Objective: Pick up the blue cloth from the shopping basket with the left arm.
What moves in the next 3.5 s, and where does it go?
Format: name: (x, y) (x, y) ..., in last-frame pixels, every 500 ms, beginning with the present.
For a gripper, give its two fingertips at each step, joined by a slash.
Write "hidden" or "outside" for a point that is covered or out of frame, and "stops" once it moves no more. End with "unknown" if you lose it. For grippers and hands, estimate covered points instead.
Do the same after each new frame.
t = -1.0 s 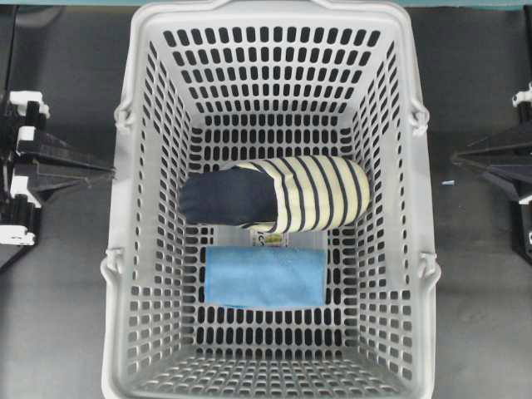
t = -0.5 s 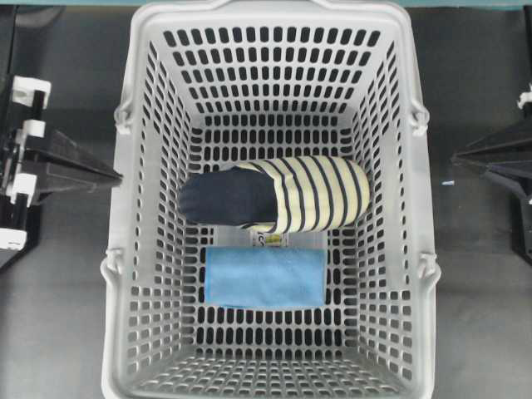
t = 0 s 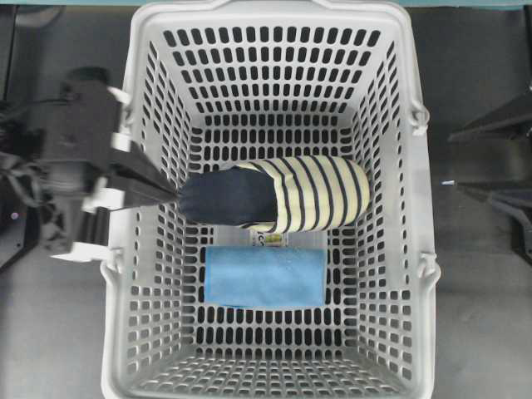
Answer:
blue cloth: (265, 277) (265, 277) (265, 277) (263, 276) (257, 271) (256, 259) (255, 252) (254, 245)
robot's left gripper: (204, 192)/(203, 199) (283, 207)/(275, 278) (297, 244)/(293, 304) (282, 248)/(278, 301) (292, 272)/(291, 286) (288, 236)/(287, 254) (288, 231)/(287, 250) (289, 232)/(288, 250)
robot's right gripper: (478, 190)/(472, 120) (479, 188)/(473, 120) (479, 188)/(473, 120) (481, 189)/(475, 121) (493, 185)/(486, 117) stops

